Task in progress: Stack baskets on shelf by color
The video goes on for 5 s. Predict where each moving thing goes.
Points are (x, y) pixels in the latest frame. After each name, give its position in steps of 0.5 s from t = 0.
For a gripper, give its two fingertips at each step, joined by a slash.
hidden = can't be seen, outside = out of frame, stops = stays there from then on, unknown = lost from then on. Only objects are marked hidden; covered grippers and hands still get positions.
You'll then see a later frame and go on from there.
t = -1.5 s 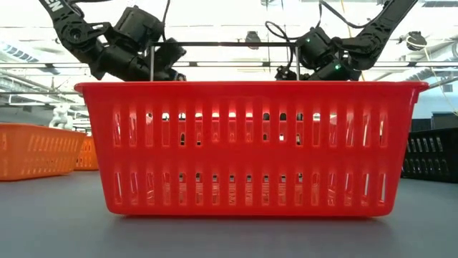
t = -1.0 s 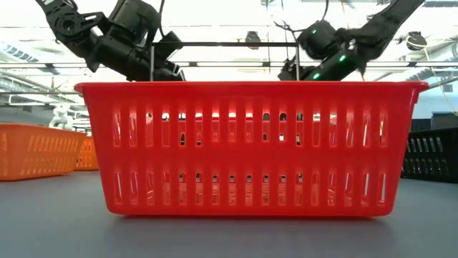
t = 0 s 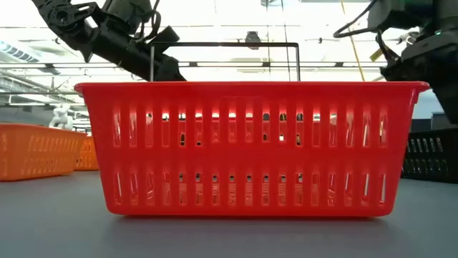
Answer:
black slotted basket: (438, 155) (438, 155) (438, 155) (438, 155) (425, 138) (360, 108) (281, 78) (247, 72) (244, 70) (242, 77) (238, 95)
robot's left gripper: (196, 90)/(197, 91) (196, 91)/(197, 91) (196, 91)/(197, 91) (196, 92)/(196, 92) (196, 91)/(197, 91) (196, 91)/(196, 91) (184, 84)/(185, 84) (180, 83)/(181, 83) stops
robot's right gripper: (455, 125)/outside outside outside outside outside (375, 79)/(375, 79) (278, 65)/(278, 65) (251, 71)/(251, 71) (247, 64)/(246, 64) (249, 78)/(249, 78) (244, 94)/(244, 95)

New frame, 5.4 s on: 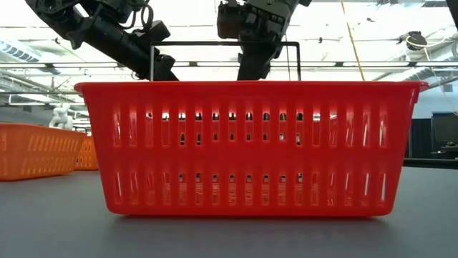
robot's left gripper: (181, 83)/(181, 83) (177, 92)/(177, 93) (181, 92)/(182, 93) (178, 92)/(179, 93) (172, 110)/(172, 110) (173, 111)/(173, 111) (183, 103)/(183, 103) (169, 119)/(168, 119) (181, 111)/(180, 111) (184, 101)/(184, 102) (181, 79)/(182, 79)
robot's right gripper: (238, 88)/(237, 92) (276, 60)/(276, 63) (281, 124)/(281, 125) (269, 123)/(269, 124) (286, 98)/(286, 99) (290, 109)/(290, 110) (285, 100)/(285, 101) (286, 101)/(286, 102) (285, 101)/(285, 101) (303, 59)/(302, 60) (335, 23)/(333, 25)

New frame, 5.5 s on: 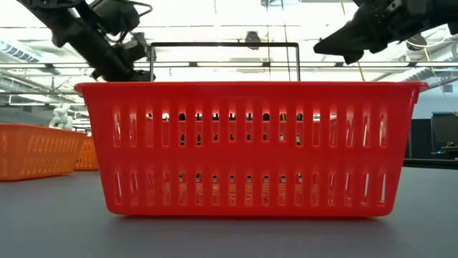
small orange basket: (97, 153) (97, 153) (97, 153) (97, 153) (97, 153) (97, 153) (97, 153) (97, 153) (102, 131) (144, 73) (214, 38)
robot's left gripper: (144, 99)/(146, 100) (147, 106)/(148, 106) (118, 109)/(119, 109) (39, 111)/(39, 111) (60, 124)/(61, 127) (40, 120)/(46, 124) (48, 131)/(53, 134) (41, 143)/(47, 147) (67, 126)/(68, 127) (131, 45)/(132, 45) (195, 24)/(195, 23)
robot's right gripper: (312, 51)/(312, 51) (305, 59)/(300, 63) (294, 5)/(293, 7) (292, 9)/(292, 11) (283, 21)/(285, 20) (281, 31)/(283, 30) (281, 40)/(282, 38) (281, 40)/(282, 38) (281, 39)/(283, 39) (274, 32)/(278, 36) (246, 32)/(251, 37)

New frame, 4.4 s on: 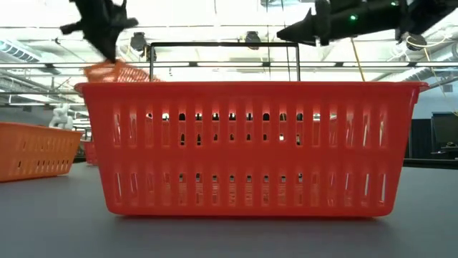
small orange basket: (122, 85) (205, 40) (225, 43) (238, 54) (232, 60) (219, 55) (209, 47) (214, 55) (223, 85) hidden hidden
robot's left gripper: (115, 64)/(115, 64) (185, 22)/(185, 21) (201, 28)/(202, 27) (190, 23)/(196, 21) (165, 20)/(173, 20) (143, 38)/(152, 42) (138, 30)/(148, 33) (130, 34)/(140, 37) (138, 37)/(148, 39) (135, 41)/(145, 43) (135, 41)/(145, 43)
robot's right gripper: (277, 35)/(280, 37) (252, 21)/(256, 27) (248, 42)/(255, 44) (259, 51)/(259, 51) (252, 55)/(253, 56) (254, 79)/(255, 79) (231, 65)/(231, 65) (230, 46)/(230, 46) (253, 92)/(254, 92) (258, 110)/(258, 111) (255, 110)/(255, 110)

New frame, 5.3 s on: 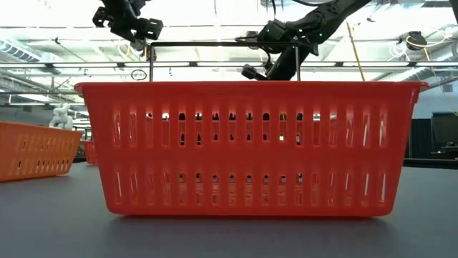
robot's left gripper: (135, 41)/(145, 43) (135, 42)/(144, 44) (135, 42)/(144, 45) (135, 41)/(145, 43) (135, 41)/(145, 43) (136, 40)/(145, 42) (159, 55)/(166, 56) (163, 50)/(170, 50) (163, 50)/(170, 50) (163, 50)/(170, 50) (165, 49)/(173, 48)
robot's right gripper: (255, 110)/(256, 111) (253, 97)/(260, 101) (251, 87)/(256, 90) (239, 101)/(241, 102) (245, 108)/(247, 109) (247, 104)/(249, 105) (263, 120)/(265, 121) (262, 131)/(264, 132) (255, 125)/(257, 126) (273, 102)/(274, 102) (282, 63)/(283, 66)

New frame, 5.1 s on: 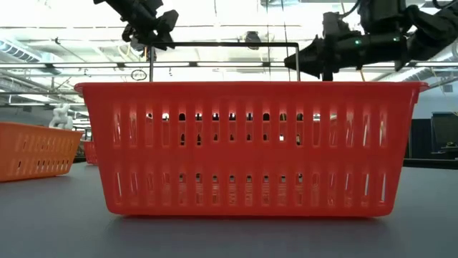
robot's left gripper: (167, 48)/(175, 47) (185, 58)/(192, 58) (123, 81)/(133, 82) (122, 83)/(132, 85) (142, 128)/(151, 130) (140, 152)/(143, 153) (135, 122)/(138, 122) (107, 132)/(114, 134) (103, 144)/(110, 147) (110, 130)/(117, 131) (119, 139)/(126, 141)
robot's right gripper: (283, 62)/(284, 65) (279, 35)/(279, 38) outside/(274, 1) outside outside/(270, 3) (270, 13)/(276, 16) stops

